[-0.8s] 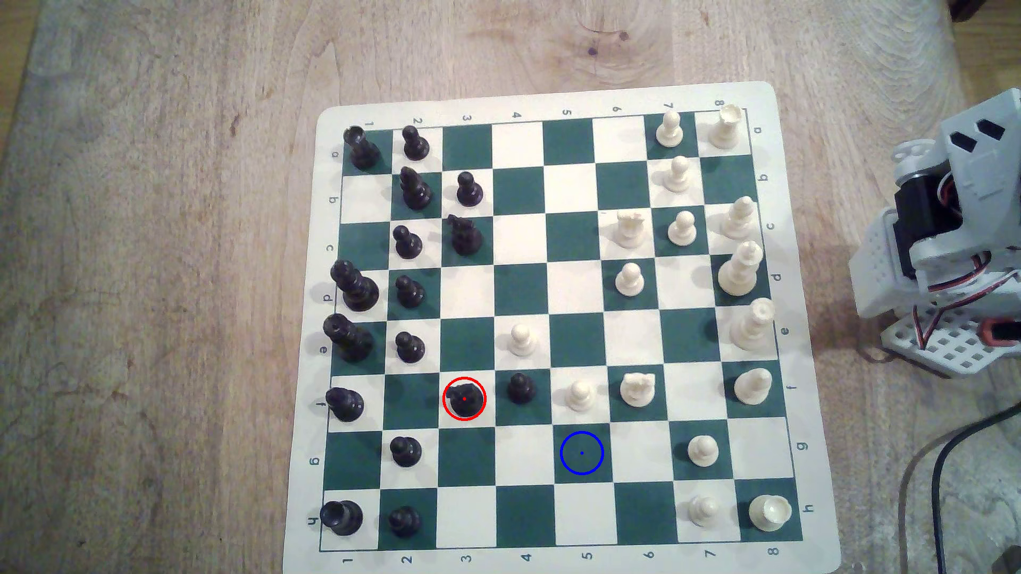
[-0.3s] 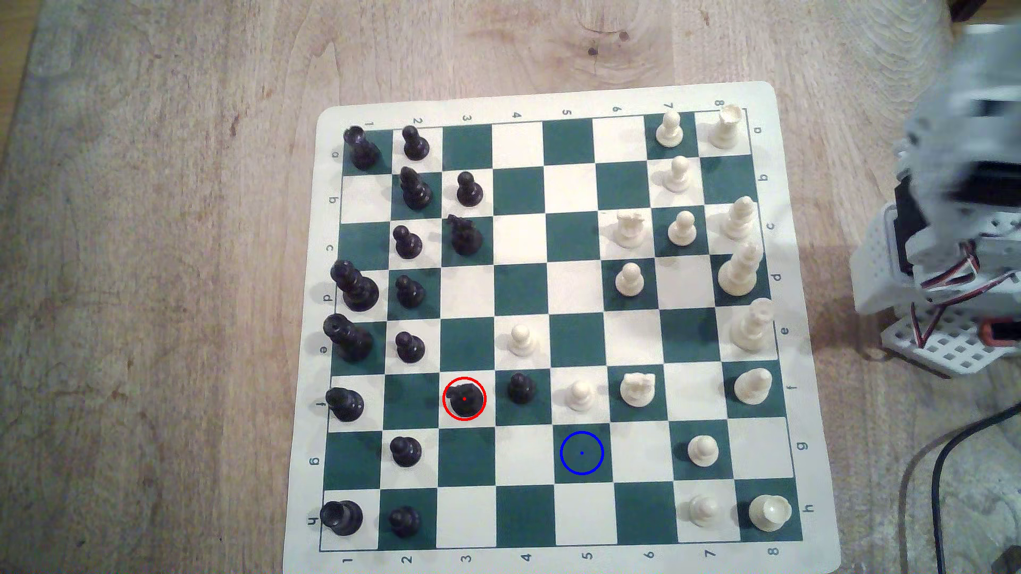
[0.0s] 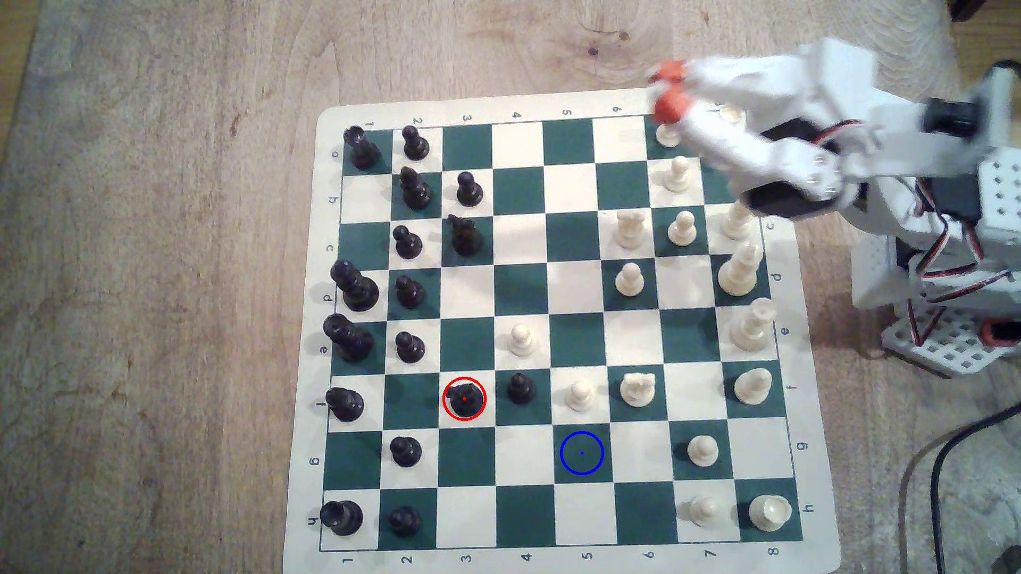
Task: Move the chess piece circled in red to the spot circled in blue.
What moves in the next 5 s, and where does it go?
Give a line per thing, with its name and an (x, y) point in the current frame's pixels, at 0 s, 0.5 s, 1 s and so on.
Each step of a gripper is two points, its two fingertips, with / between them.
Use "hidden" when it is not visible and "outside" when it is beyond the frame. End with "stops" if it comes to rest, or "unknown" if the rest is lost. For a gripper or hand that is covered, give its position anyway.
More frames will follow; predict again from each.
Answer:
black chess knight: (464, 399) (464, 399) (464, 399) (464, 399) (464, 399) (464, 399) (464, 399) (464, 399) (463, 397) (463, 394) (488, 406)
gripper: (659, 68)/(659, 68) (551, 215)/(551, 215) (524, 310)/(527, 329) (488, 346)/(492, 371) (470, 356)/(472, 384) (459, 382)/(464, 410) (451, 377)/(455, 403) (451, 390)/(456, 416) (449, 389)/(452, 403) (451, 396)/(452, 402) (427, 382)/(428, 388)

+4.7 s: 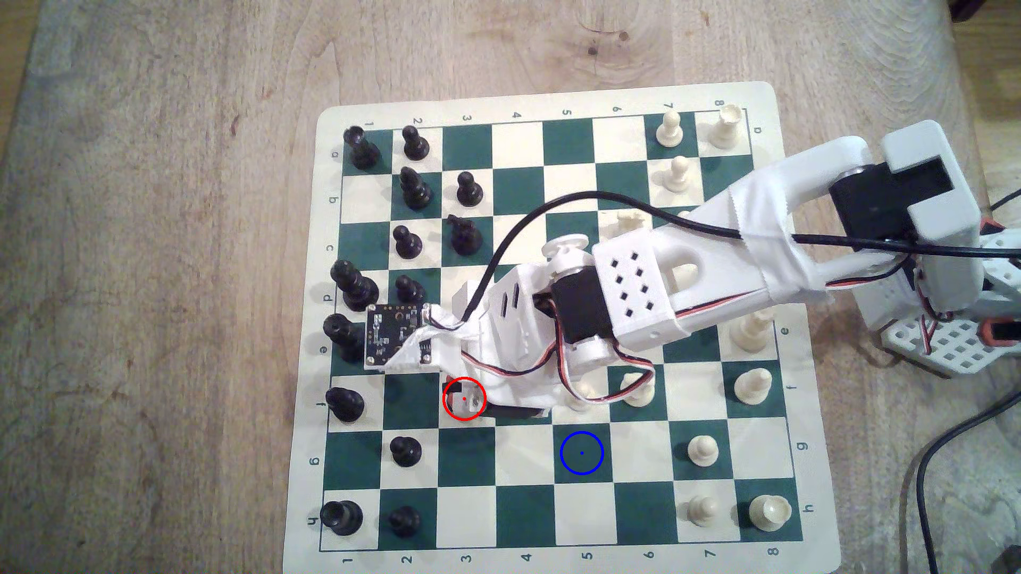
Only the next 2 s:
black chess knight: (463, 394) (506, 415) (549, 436) (576, 450) (577, 453)
gripper: (450, 396)/(451, 401) (485, 404)/(487, 410) (545, 456)/(547, 462) (561, 453)/(563, 458) (569, 456)/(572, 462)

